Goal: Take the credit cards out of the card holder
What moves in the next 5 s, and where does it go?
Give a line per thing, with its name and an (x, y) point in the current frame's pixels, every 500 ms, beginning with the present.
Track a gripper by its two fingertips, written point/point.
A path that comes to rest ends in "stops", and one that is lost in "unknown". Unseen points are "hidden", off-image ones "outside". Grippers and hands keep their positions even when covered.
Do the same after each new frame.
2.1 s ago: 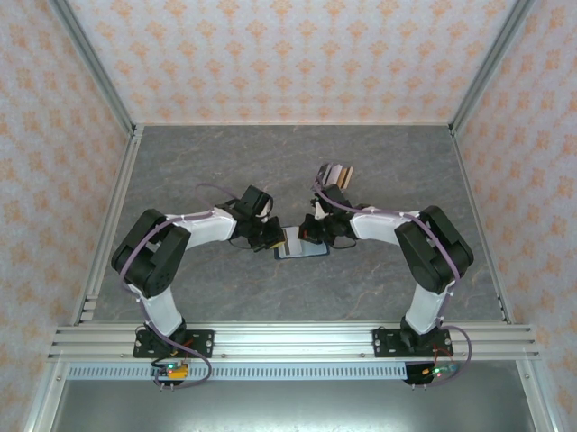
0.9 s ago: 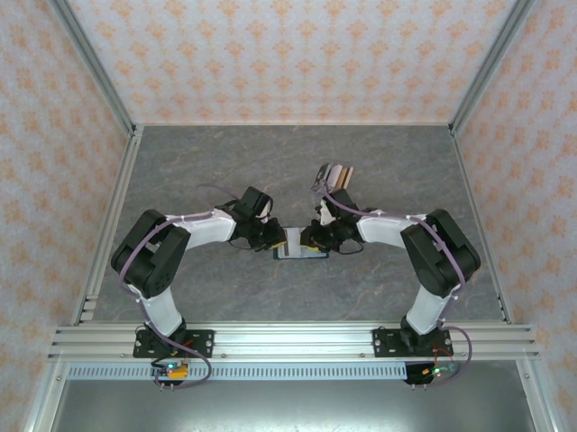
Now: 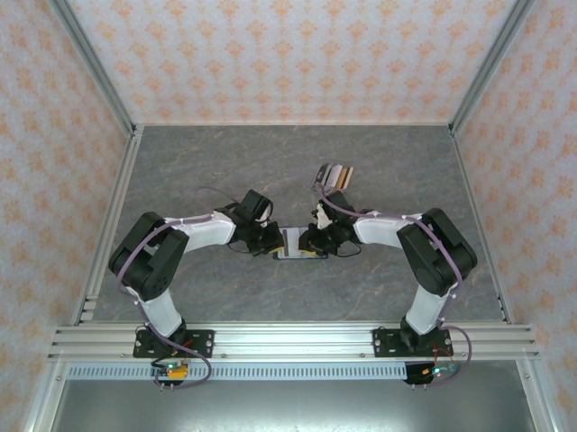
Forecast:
white card with black stripe: (289, 242) (291, 241) (294, 241) (297, 241) (297, 240) (296, 238) (296, 238) (300, 233) (301, 222) (298, 213) (296, 204)
robot's left gripper: (281, 248)/(282, 247) (282, 246)/(283, 246) (280, 247)/(284, 245) (279, 246)/(282, 244) (284, 244)/(285, 243) (284, 244)/(285, 244) (284, 244)/(285, 244) (277, 242)/(287, 238) (281, 226)/(295, 214) (295, 207)/(298, 203) (296, 203)/(296, 202)
robot's right gripper: (299, 249)/(303, 251) (299, 248)/(301, 249) (305, 248)/(305, 248) (307, 249)/(307, 250) (305, 245)/(307, 245) (302, 237)/(307, 240) (304, 235)/(305, 236) (311, 226)/(311, 226) (310, 217)/(310, 217) (306, 203)/(306, 203) (303, 200)/(304, 204)

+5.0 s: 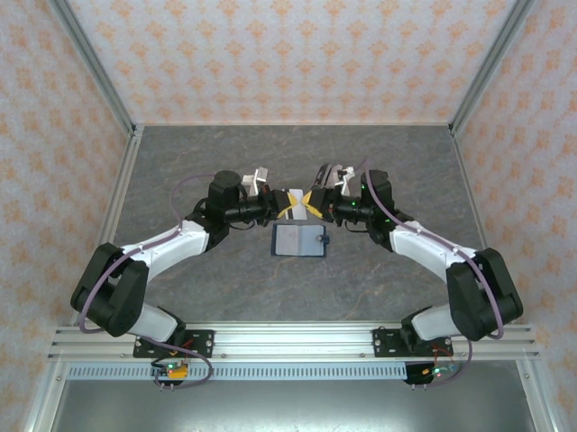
white card with black stripe: (296, 204) (300, 201) (322, 187) (331, 176) stops
robot's left gripper: (296, 203)/(296, 202) (293, 209)/(296, 204) (248, 223)/(269, 211) (232, 227)/(260, 218) (231, 229)/(259, 221) (231, 229)/(259, 221) (232, 230)/(260, 221) (230, 236)/(258, 226) (228, 243)/(256, 232) (244, 242)/(259, 235) (272, 246)/(281, 242)
robot's right gripper: (303, 201)/(305, 204) (302, 200)/(302, 200) (332, 182)/(332, 182) (340, 167)/(340, 167) (339, 167)/(339, 167) (338, 167)/(340, 169) (335, 170)/(345, 174) (318, 218)/(334, 222) (295, 238)/(309, 239) (296, 240)/(306, 240) (299, 240)/(304, 240)

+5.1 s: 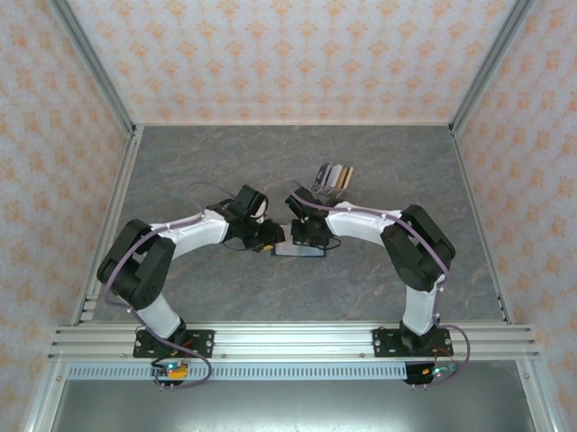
robot's left gripper: (275, 245)/(283, 241) (280, 247)/(288, 244) (282, 248)/(288, 245) (282, 240)/(288, 237) (281, 246)/(289, 242) (286, 246)/(293, 243) (295, 241)/(301, 238) (319, 237)/(327, 233) (315, 242)/(324, 238) (286, 226)/(292, 223) (282, 237)/(287, 236)
robot's right gripper: (300, 240)/(305, 241) (301, 240)/(304, 240) (301, 239)/(304, 240) (300, 239)/(303, 240) (300, 239)/(302, 240) (299, 238)/(302, 240) (306, 232)/(316, 237) (329, 217)/(341, 223) (333, 219)/(345, 224) (311, 228)/(317, 231) (305, 233)/(308, 235)

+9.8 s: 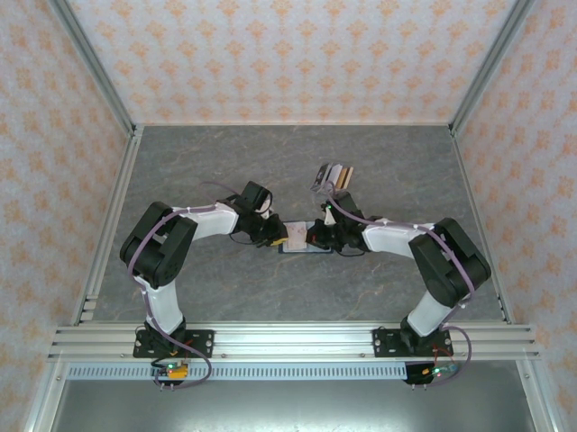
pink patterned card: (297, 236) (298, 236) (298, 236) (299, 234) (300, 233) (299, 234) (301, 233) (311, 227) (308, 213) (302, 195) (302, 188)
robot's left gripper: (284, 240)/(287, 239) (284, 239)/(286, 239) (289, 234)/(290, 234) (287, 238)/(288, 237) (287, 238)/(288, 238) (287, 238)/(288, 238) (287, 238)/(288, 238) (285, 238)/(292, 234) (287, 213)/(301, 201) (297, 195)/(300, 190) (299, 189)/(299, 189)
robot's right gripper: (307, 240)/(307, 240) (308, 239)/(308, 239) (308, 240)/(308, 240) (309, 238)/(309, 238) (309, 235)/(312, 237) (305, 235)/(310, 237) (308, 235)/(308, 235) (322, 227)/(322, 227) (319, 214)/(319, 214) (313, 199)/(313, 199) (309, 186)/(311, 190)

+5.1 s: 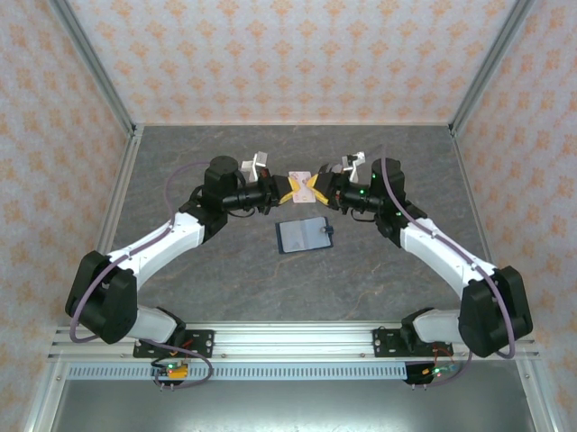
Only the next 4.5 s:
pink patterned card: (302, 187) (309, 181) (328, 175) (331, 174) (329, 176) (330, 179) stops
robot's left gripper: (299, 188)/(299, 188) (281, 204)/(290, 193) (222, 214)/(250, 200) (199, 212)/(228, 200) (199, 212)/(228, 199) (201, 213)/(229, 200) (203, 214)/(231, 201) (205, 217)/(233, 203) (211, 226)/(236, 210) (233, 236)/(258, 219)
robot's right gripper: (308, 184)/(310, 188) (310, 180)/(310, 180) (336, 170)/(336, 170) (336, 163)/(336, 163) (339, 167)/(339, 167) (335, 172)/(335, 172) (334, 176)/(337, 177) (336, 168)/(346, 171) (309, 217)/(326, 218) (302, 234)/(316, 233)

